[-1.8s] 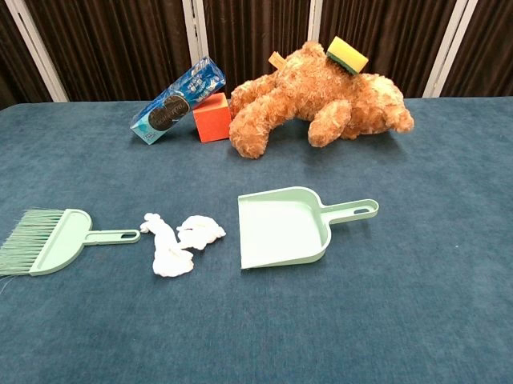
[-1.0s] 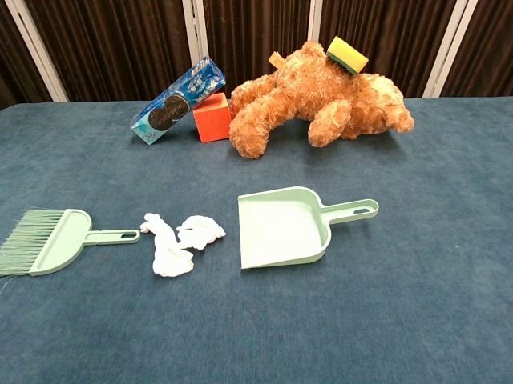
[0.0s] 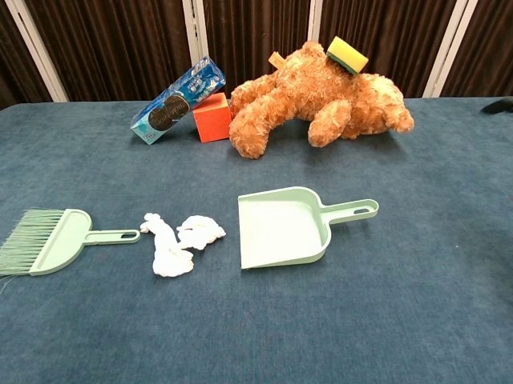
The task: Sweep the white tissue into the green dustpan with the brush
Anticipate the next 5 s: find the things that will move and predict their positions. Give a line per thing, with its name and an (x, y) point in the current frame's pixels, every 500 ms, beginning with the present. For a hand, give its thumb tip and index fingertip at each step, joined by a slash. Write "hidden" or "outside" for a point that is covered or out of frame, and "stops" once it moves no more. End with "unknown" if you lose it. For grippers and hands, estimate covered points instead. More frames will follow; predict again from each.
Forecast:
green hand brush: (58, 242) (58, 242) (58, 242) (58, 242) (58, 242) (58, 242) (58, 242) (58, 242) (58, 242) (56, 242) (103, 214)
green dustpan: (293, 226) (293, 226) (293, 226) (293, 226) (293, 224) (294, 222) (298, 219) (306, 216) (311, 215) stops
left robot hand: outside outside outside outside outside outside (13, 199)/(29, 168) (71, 233)/(87, 206) (99, 248)/(112, 226) (102, 251)/(109, 234) (139, 207)/(144, 188)
right robot hand: (511, 170)/(483, 111) (427, 207)/(412, 178) (388, 220)/(375, 192) (368, 227)/(358, 201) (364, 223)/(358, 204) (366, 218)/(359, 200) (370, 213)/(362, 195) (377, 210)/(370, 192) (381, 211)/(374, 193) stops

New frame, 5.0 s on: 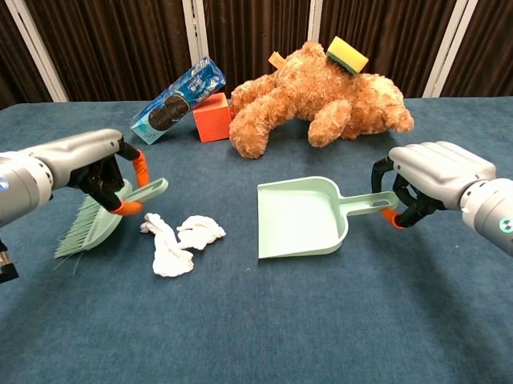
green hand brush: (103, 214) (131, 215) (170, 212) (210, 204) (245, 174) (240, 132) (203, 155) (232, 187) (295, 175) (318, 142) (262, 104)
green dustpan: (313, 216) (310, 218) (312, 219) (316, 219) (324, 218) (325, 218) (324, 222) (327, 224) (332, 222) stops
long crumpled white tissue: (168, 247) (168, 247) (180, 247) (197, 244) (231, 230) (250, 221) (243, 226) (250, 227) (284, 225) (309, 224) (303, 228)
small crumpled white tissue: (200, 232) (200, 232) (206, 233) (217, 231) (248, 220) (277, 218) (276, 225) (279, 227) (312, 224) (341, 221) (340, 224)
left robot hand: (139, 207)/(144, 188) (162, 198)/(163, 178) (201, 193)/(200, 174) (240, 183)/(238, 164) (271, 149)/(266, 130) (253, 102)/(250, 85) (215, 131)/(216, 113) (248, 166)/(249, 147) (313, 151)/(309, 130) (333, 115)/(327, 93) (268, 75)/(268, 55)
right robot hand: (383, 212)/(377, 194) (382, 211)/(374, 193) (384, 213)/(376, 194) (388, 213)/(380, 194) (396, 210)/(388, 192) (398, 210)/(389, 191) (397, 214)/(388, 196) (400, 218)/(391, 199) (405, 214)/(396, 196) (407, 212)/(399, 194) (407, 217)/(391, 180)

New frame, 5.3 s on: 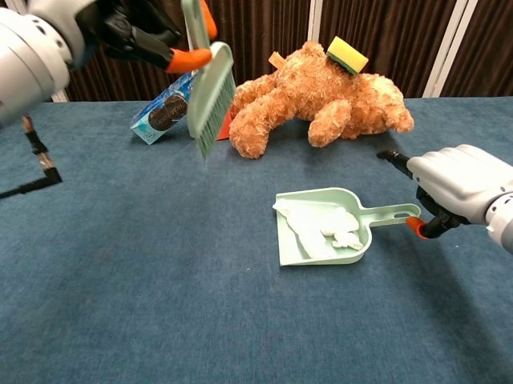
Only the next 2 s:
green hand brush: (208, 85) (188, 177) (194, 262) stops
left robot hand: (209, 55)/(212, 35) (160, 59)/(133, 55) (100, 96)/(88, 82) (53, 123)/(69, 91) outside
right robot hand: (408, 220)/(379, 155) (423, 209)/(392, 149) (444, 199)/(413, 140) (461, 194)/(430, 133) outside

